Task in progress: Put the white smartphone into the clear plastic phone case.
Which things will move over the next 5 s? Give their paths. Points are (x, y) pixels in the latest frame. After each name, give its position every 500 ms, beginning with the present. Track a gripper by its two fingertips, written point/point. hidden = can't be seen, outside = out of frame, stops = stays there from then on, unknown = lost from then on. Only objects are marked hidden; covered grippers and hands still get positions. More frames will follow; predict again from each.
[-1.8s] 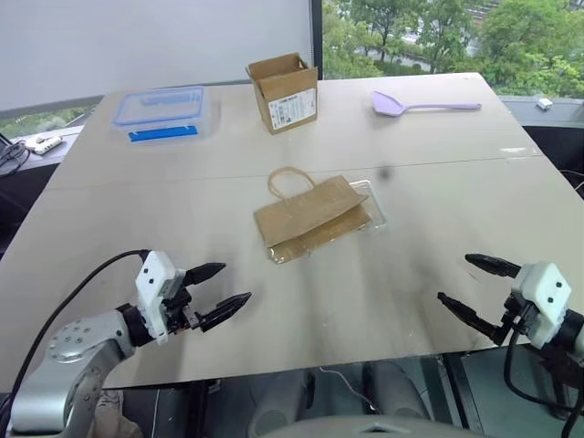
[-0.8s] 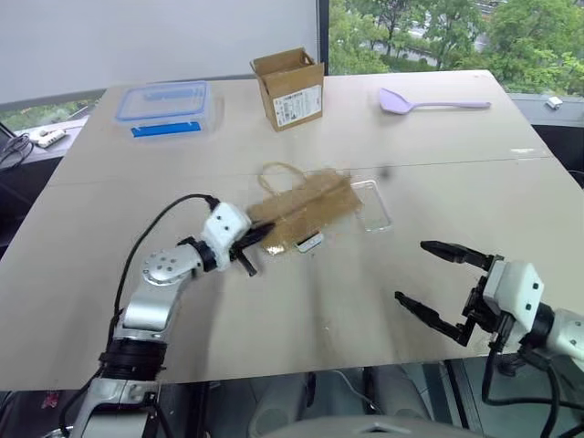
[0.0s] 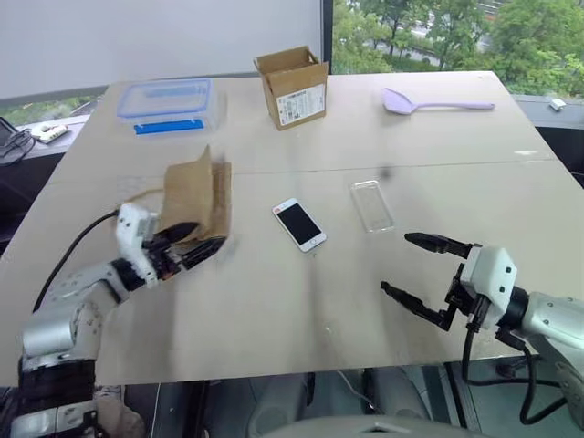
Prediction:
clear plastic phone case: (370, 205) (370, 205) (369, 204) (366, 203) (375, 204) (370, 203) (365, 201) (360, 201) (354, 201) (344, 204) (322, 235)
left gripper: (199, 224)/(226, 238) (316, 201)/(331, 235) (354, 203)/(361, 218) (370, 206)/(372, 212) (368, 192)/(357, 228) (362, 195)/(356, 216) (357, 197)/(355, 204) (354, 202)/(353, 206) (353, 208)/(352, 212) (349, 216)/(349, 221) (336, 248)/(335, 253)
right gripper: (404, 236)/(381, 284) (407, 240)/(381, 277) (424, 243)/(391, 277) (429, 238)/(393, 272) (429, 238)/(393, 271) (431, 243)/(395, 277) (434, 248)/(397, 283) (432, 249)/(395, 284) (434, 255)/(397, 290) (433, 256)/(395, 291) (422, 252)/(386, 289)

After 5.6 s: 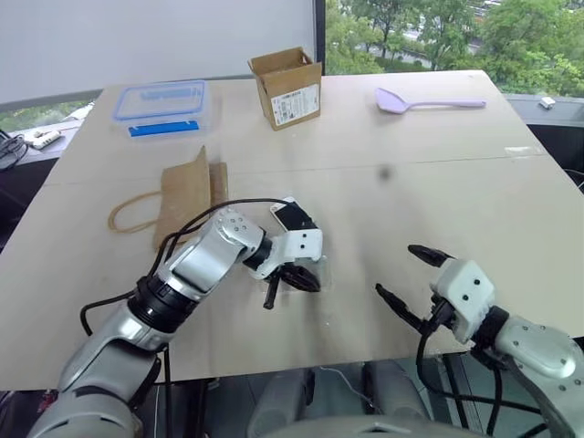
white smartphone: (297, 224) (300, 223) (304, 222) (299, 221) (291, 221) (287, 222) (287, 222) (303, 244) (321, 260) (326, 265) (332, 246)
clear plastic phone case: (295, 273) (299, 273) (302, 273) (296, 275) (288, 278) (287, 278) (287, 278) (287, 278) (297, 276) (312, 280) (329, 275)
left gripper: (319, 287)/(318, 291) (307, 261)/(312, 274) (290, 228)/(301, 249) (290, 222)/(306, 245) (273, 225)/(292, 251) (230, 237)/(249, 270) (204, 243)/(226, 276) (227, 268)/(247, 302) (257, 272)/(274, 305) (274, 275)/(289, 310) (290, 265)/(305, 298)
right gripper: (408, 247)/(376, 286) (381, 231)/(353, 265) (353, 216)/(331, 249) (342, 212)/(322, 244) (332, 209)/(313, 239) (306, 208)/(289, 240) (300, 213)/(286, 239) (314, 228)/(312, 264) (329, 240)/(334, 278) (334, 243)/(341, 281) (342, 227)/(346, 262)

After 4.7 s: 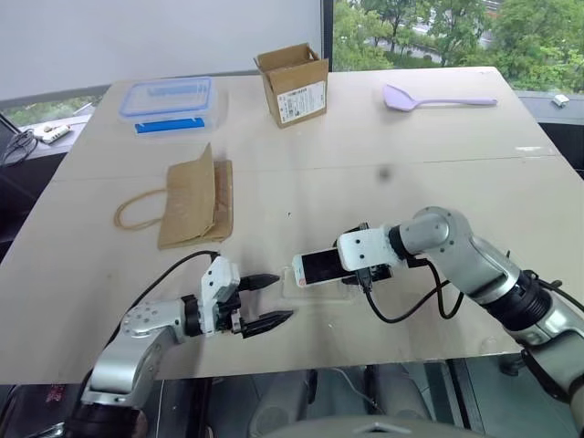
white smartphone: (327, 266) (334, 243) (333, 260) (339, 274) (345, 262) (362, 241) (376, 235) (386, 229) (385, 224) (369, 229) (353, 234)
clear plastic phone case: (318, 283) (331, 274) (326, 283) (326, 283) (328, 283) (328, 282) (332, 274) (334, 245) (335, 238) stops
left gripper: (280, 277)/(294, 312) (292, 264)/(307, 297) (287, 278)/(297, 315) (287, 278)/(297, 317) (292, 272)/(301, 312) (308, 266)/(310, 302) (327, 288)/(327, 292) (334, 258)/(334, 262) (335, 239)/(341, 262) (311, 235)/(324, 266) (299, 237)/(313, 266)
right gripper: (335, 244)/(342, 281) (343, 224)/(347, 259) (340, 240)/(347, 278) (349, 255)/(354, 292) (357, 245)/(355, 282) (375, 228)/(367, 264) (390, 224)/(380, 259) (400, 220)/(388, 253) (400, 212)/(389, 245) (380, 214)/(378, 247) (363, 216)/(366, 248)

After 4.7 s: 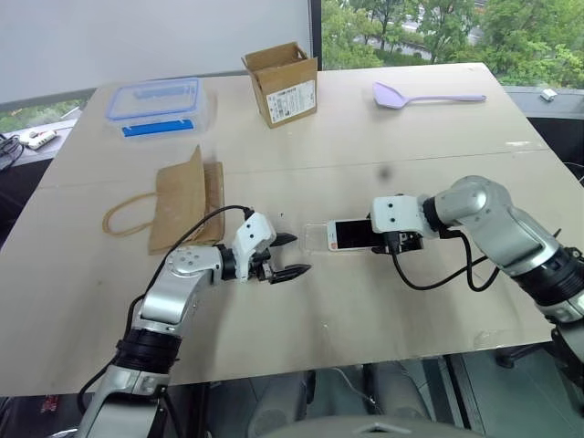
white smartphone: (360, 234) (349, 234) (350, 231) (358, 229) (357, 236) (356, 244) stops
clear plastic phone case: (334, 238) (337, 238) (338, 237) (340, 238) (348, 243) (356, 247) stops
left gripper: (297, 237)/(311, 266) (299, 237)/(314, 265) (302, 237)/(317, 265) (307, 240)/(322, 269) (314, 244)/(328, 273) (321, 247)/(335, 277) (320, 245)/(334, 273) (320, 244)/(334, 268) (317, 245)/(332, 270) (311, 245)/(326, 271) (306, 245)/(321, 272)
right gripper: (368, 216)/(371, 249) (359, 216)/(362, 248) (361, 214)/(364, 245) (368, 213)/(371, 243) (367, 219)/(367, 248) (367, 224)/(363, 253) (384, 211)/(379, 243) (412, 221)/(401, 241) (387, 222)/(379, 239) (360, 229)/(356, 241) (333, 235)/(332, 243)

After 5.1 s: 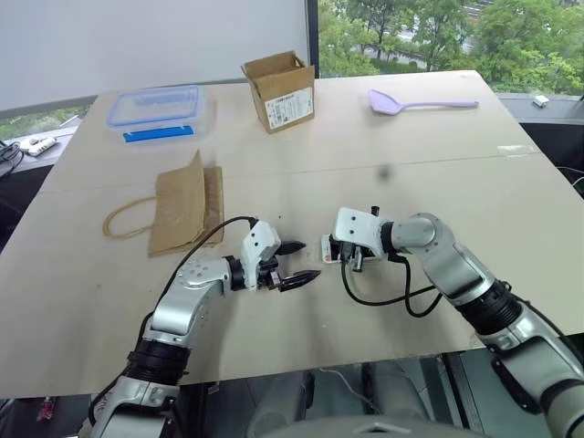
left gripper: (306, 245)/(321, 272) (310, 245)/(323, 274) (317, 248)/(328, 279) (322, 252)/(332, 283) (318, 251)/(329, 282) (316, 251)/(327, 281) (321, 251)/(328, 273) (334, 252)/(336, 261) (341, 248)/(341, 251) (340, 250)/(340, 253) (339, 253)/(339, 255)
right gripper: (332, 236)/(331, 243) (392, 236)/(391, 240) (387, 249)/(385, 253) (396, 239)/(394, 243) (389, 245)/(388, 249) (381, 250)/(381, 255) (379, 243)/(379, 247) (383, 232)/(383, 236) (376, 238)/(375, 242) (370, 254)/(370, 258) (360, 240)/(360, 244)

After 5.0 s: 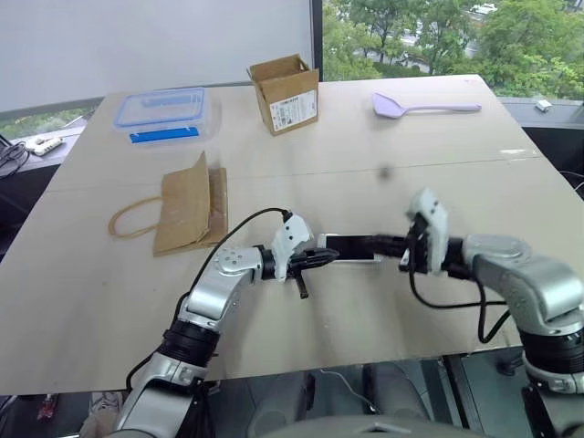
white smartphone: (350, 247) (351, 249) (351, 254) stops
clear plastic phone case: (350, 248) (351, 249) (351, 255) stops
right gripper: (360, 240)/(360, 244) (382, 223)/(381, 226) (374, 239)/(374, 243) (371, 263)/(371, 266) (371, 270)/(370, 274) (364, 270)/(364, 274) (370, 253)/(370, 256) (372, 246)/(372, 250) (376, 248)/(375, 252) (372, 249)/(371, 253) (373, 257)/(372, 261)

